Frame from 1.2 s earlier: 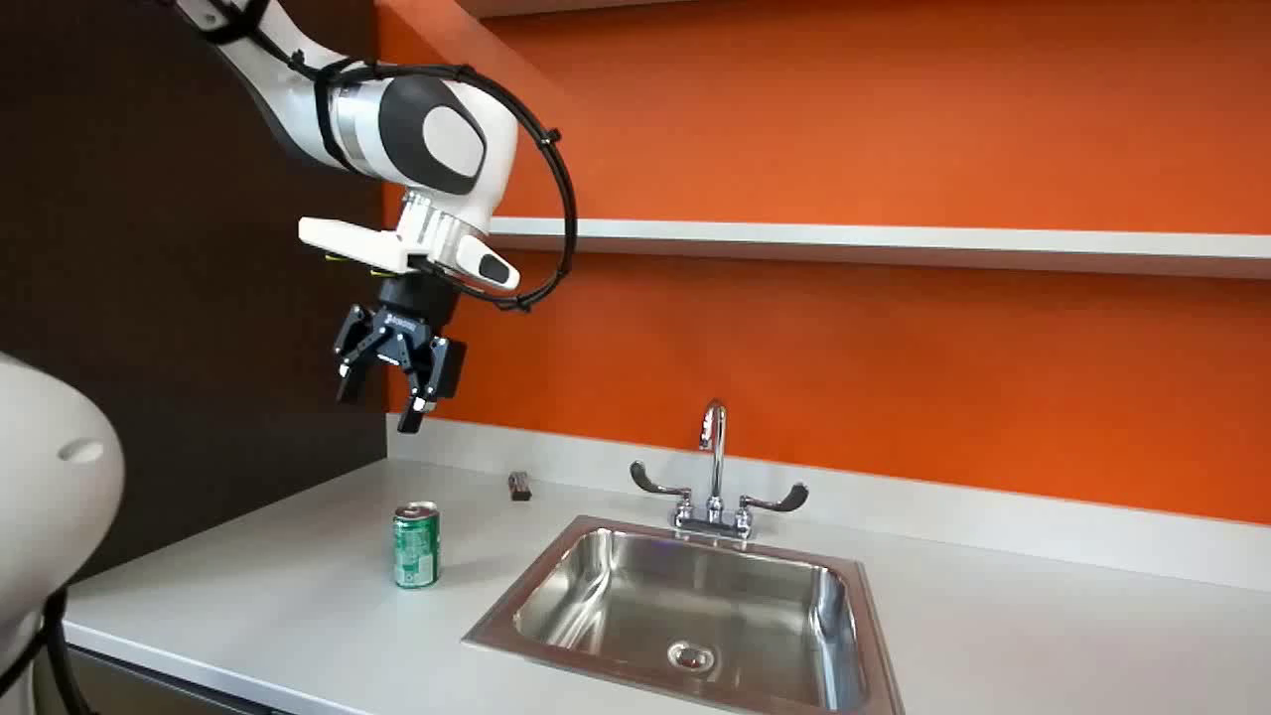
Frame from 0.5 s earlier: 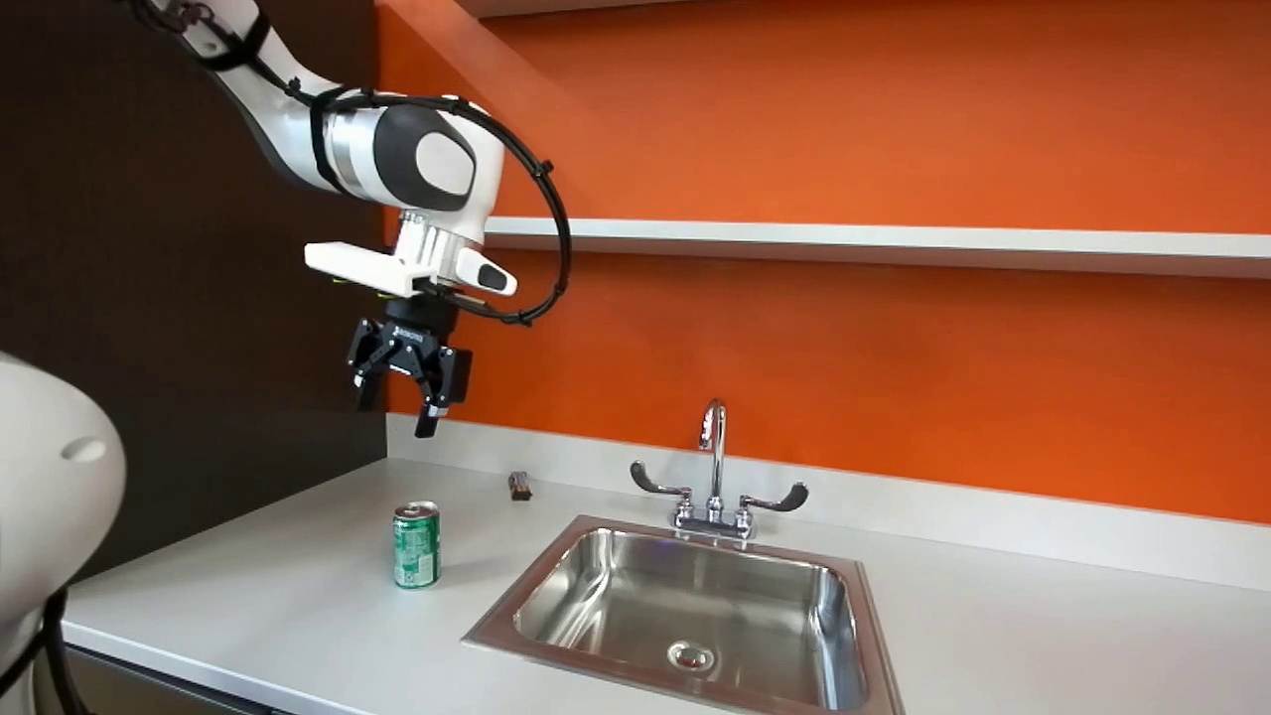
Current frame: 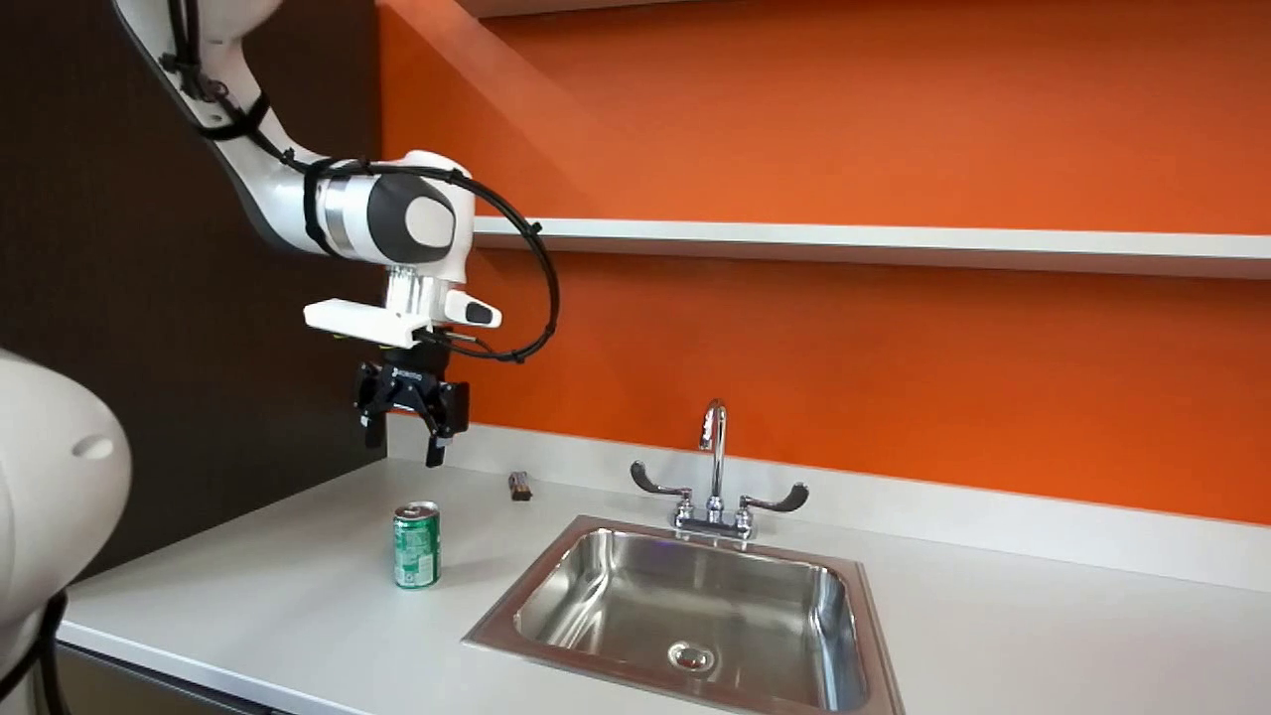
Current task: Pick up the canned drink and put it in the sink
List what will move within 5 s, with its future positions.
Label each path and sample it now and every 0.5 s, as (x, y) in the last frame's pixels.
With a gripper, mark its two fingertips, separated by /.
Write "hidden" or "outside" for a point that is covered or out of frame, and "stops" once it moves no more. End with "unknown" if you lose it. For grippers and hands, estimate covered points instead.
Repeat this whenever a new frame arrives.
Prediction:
green soda can: (417, 544) (417, 544) (417, 544) (417, 544) (417, 544) (417, 544) (417, 544) (411, 544) (422, 526) (449, 502) (504, 497)
gripper: (436, 463)/(376, 448) (430, 496)/(369, 485) (424, 518)/(363, 506) (429, 525)/(370, 513) (434, 532)/(376, 520) (435, 535)/(379, 522) (437, 536)/(381, 524) (430, 538)/(393, 530) (440, 530)/(404, 521) (463, 494)/(428, 485) (520, 489)/(488, 475)

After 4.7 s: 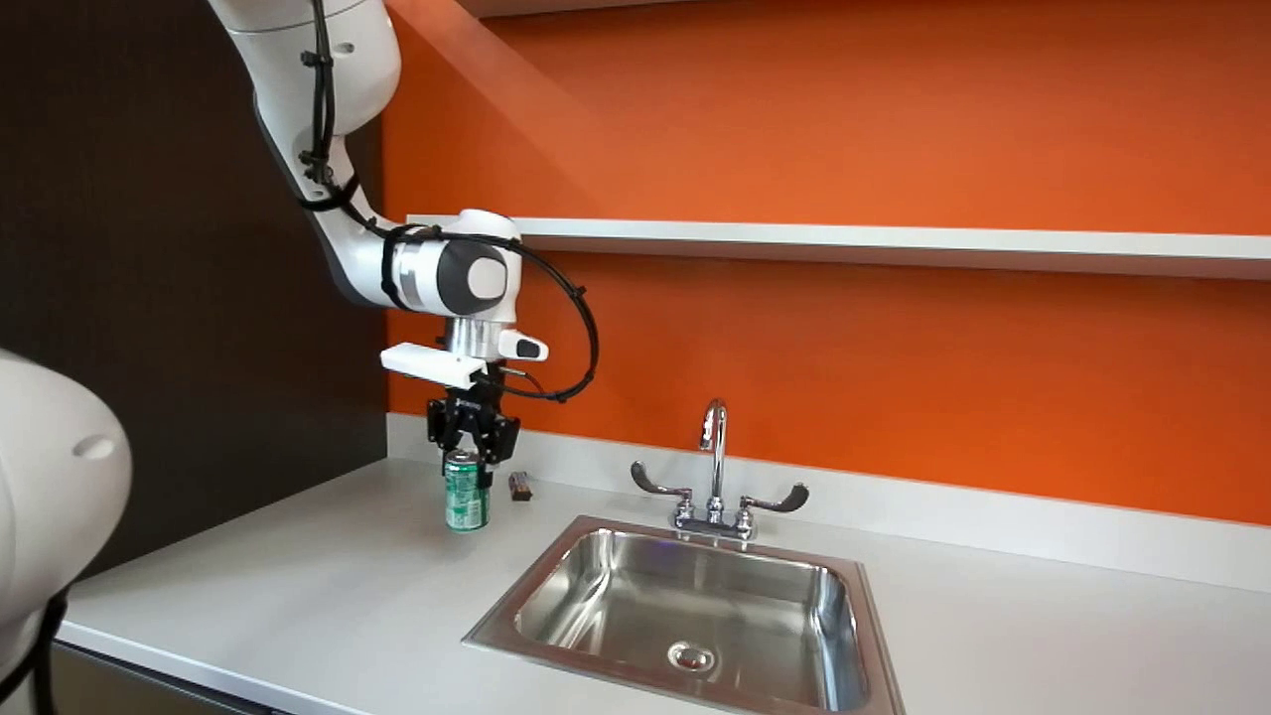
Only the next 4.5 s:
green soda can: (467, 491) (537, 502) (592, 540) (617, 582) (610, 618) (612, 628) stops
gripper: (485, 486)/(452, 476) (553, 501)/(525, 484) (609, 542)/(583, 521) (633, 586)/(609, 562) (626, 626)/(602, 601) (626, 637)/(603, 612) (627, 639)/(603, 614) (633, 638)/(599, 602) (639, 606)/(604, 570) (617, 583)/(569, 557)

